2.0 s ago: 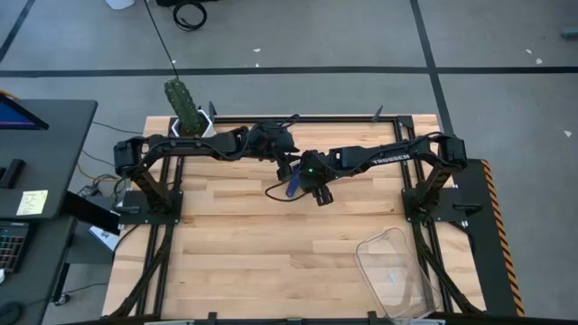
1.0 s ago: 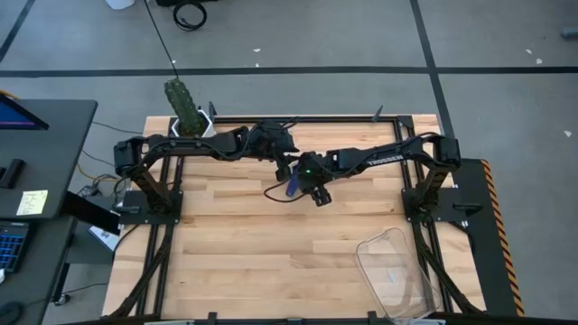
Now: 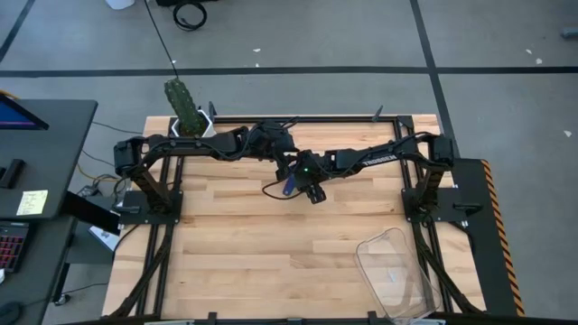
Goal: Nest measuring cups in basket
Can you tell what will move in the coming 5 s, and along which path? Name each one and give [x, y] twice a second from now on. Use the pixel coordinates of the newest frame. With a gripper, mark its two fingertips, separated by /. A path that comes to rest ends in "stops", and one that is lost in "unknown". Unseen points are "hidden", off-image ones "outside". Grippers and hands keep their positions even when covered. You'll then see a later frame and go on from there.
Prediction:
robot's left gripper: [299, 151]/[301, 157] [300, 150]/[302, 157] [300, 150]/[302, 157] [300, 150]/[302, 157] [300, 150]/[302, 157] [301, 149]/[302, 156] [301, 149]/[303, 155] [301, 143]/[303, 150] [290, 132]/[293, 139] [278, 142]/[281, 149] [277, 144]/[279, 151]

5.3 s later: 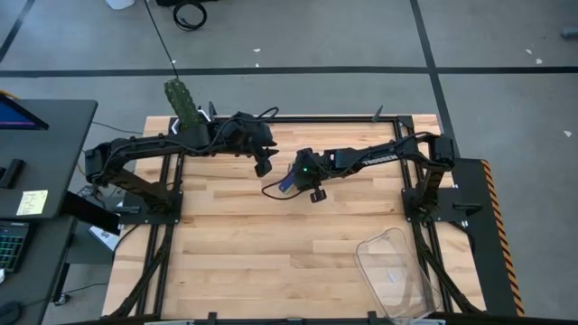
blue measuring cup: [291, 177] [293, 180] [302, 178] [312, 179] [328, 190] [349, 203] [365, 222] [375, 236] [385, 251] [390, 263] [387, 267]
stack of colourful measuring cups: [294, 177] [295, 180] [304, 178] [314, 179] [329, 189] [348, 202] [364, 220] [373, 234] [382, 248] [386, 260] [384, 264]
robot's left gripper: [277, 145]/[279, 151] [276, 145]/[278, 152] [276, 146]/[278, 152] [276, 146]/[278, 152] [276, 146]/[278, 152] [276, 146]/[278, 152] [276, 147]/[279, 154] [279, 155]/[281, 161] [283, 184]/[283, 191] [281, 192]/[280, 199] [280, 197]/[279, 205]
robot's right gripper: [301, 182]/[299, 177] [302, 184]/[300, 179] [309, 182]/[307, 176] [320, 184]/[319, 178] [335, 196]/[332, 190] [356, 206]/[352, 200] [376, 226]/[370, 222] [393, 245]/[387, 241] [403, 253]/[396, 251] [403, 259]/[396, 258] [396, 263]/[390, 262]

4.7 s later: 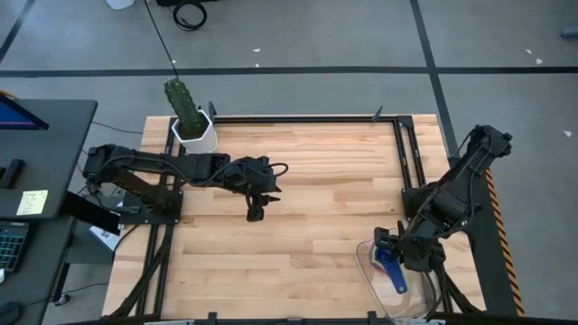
blue measuring cup: [390, 267] [386, 266] [386, 265] [385, 265] [385, 265] [386, 265] [384, 268] [387, 275] [390, 278] stops
stack of colourful measuring cups: [386, 264] [383, 264] [384, 263] [383, 262] [383, 262] [385, 264] [383, 266] [387, 274] [388, 276] stops
robot's left gripper: [281, 191]/[280, 199] [279, 203]/[278, 211] [283, 216]/[281, 224] [291, 223]/[288, 231] [295, 232]/[292, 240] [296, 244]/[292, 253] [297, 241]/[294, 250] [297, 240]/[294, 249] [297, 240]/[294, 249] [297, 239]/[294, 248] [299, 231]/[297, 240]
robot's right gripper: [401, 264]/[394, 262] [396, 264]/[390, 262] [397, 263]/[390, 261] [395, 262]/[389, 260] [395, 260]/[389, 258] [394, 262]/[388, 260] [393, 266]/[387, 264] [398, 274]/[390, 271] [402, 277]/[394, 274] [404, 283]/[395, 280] [394, 270]/[387, 265]

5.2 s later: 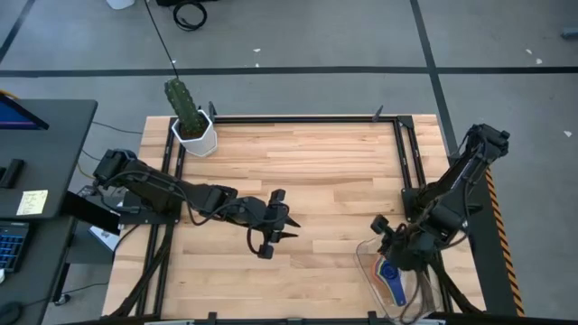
blue measuring cup: [392, 281] [392, 281] [390, 275] [391, 272] [394, 271] [397, 269] [399, 269] [398, 270] [398, 273] [397, 277] [398, 278]
stack of colourful measuring cups: [389, 279] [389, 279] [387, 274] [388, 271] [390, 269] [393, 268] [396, 268] [396, 269] [395, 272] stops
clear plastic basket: [397, 275] [397, 275] [396, 272] [396, 269] [401, 269] [404, 267] [406, 266] [405, 267] [405, 268] [405, 274] [405, 274]
robot's right gripper: [382, 255]/[379, 252] [373, 246]/[373, 246] [379, 239]/[379, 239] [394, 235]/[394, 235] [408, 243]/[408, 243] [425, 252]/[425, 252] [427, 258]/[427, 258] [416, 264]/[416, 264] [395, 300]/[395, 300] [388, 317]/[388, 317] [396, 292]/[396, 292]

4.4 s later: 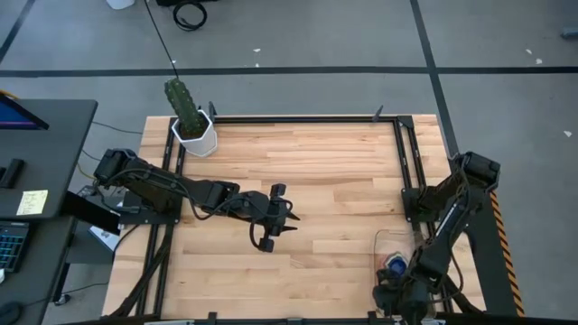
robot's left gripper: [299, 219]/[298, 228] [299, 219]/[298, 228] [284, 216]/[282, 226] [248, 183]/[248, 193] [220, 158]/[221, 167] [201, 152]/[202, 161] [188, 147]/[189, 157] [188, 148]/[189, 157] [188, 148]/[188, 158] [186, 152]/[187, 161] [175, 159]/[175, 167]
robot's right gripper: [387, 316]/[387, 316] [396, 300]/[396, 300] [386, 255]/[386, 255] [392, 202]/[392, 202] [409, 162]/[409, 161] [406, 159]/[406, 158] [395, 169]/[395, 169] [388, 181]/[388, 181] [376, 196]/[376, 196] [369, 204]/[369, 204] [369, 204]/[369, 203]

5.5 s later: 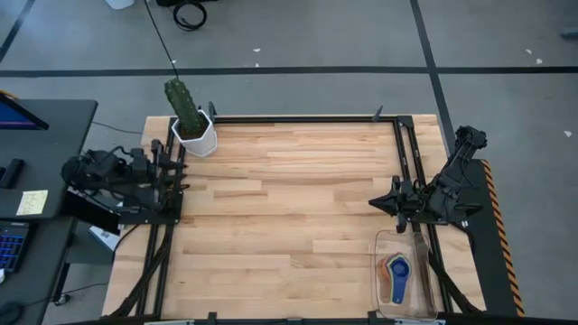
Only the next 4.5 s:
robot's left gripper: [188, 167]/[188, 175] [211, 179]/[211, 187] [224, 189]/[224, 196] stops
robot's right gripper: [368, 202]/[368, 202] [368, 202]/[368, 202] [368, 203]/[368, 202] [369, 212]/[369, 211] [375, 230]/[375, 229] stops

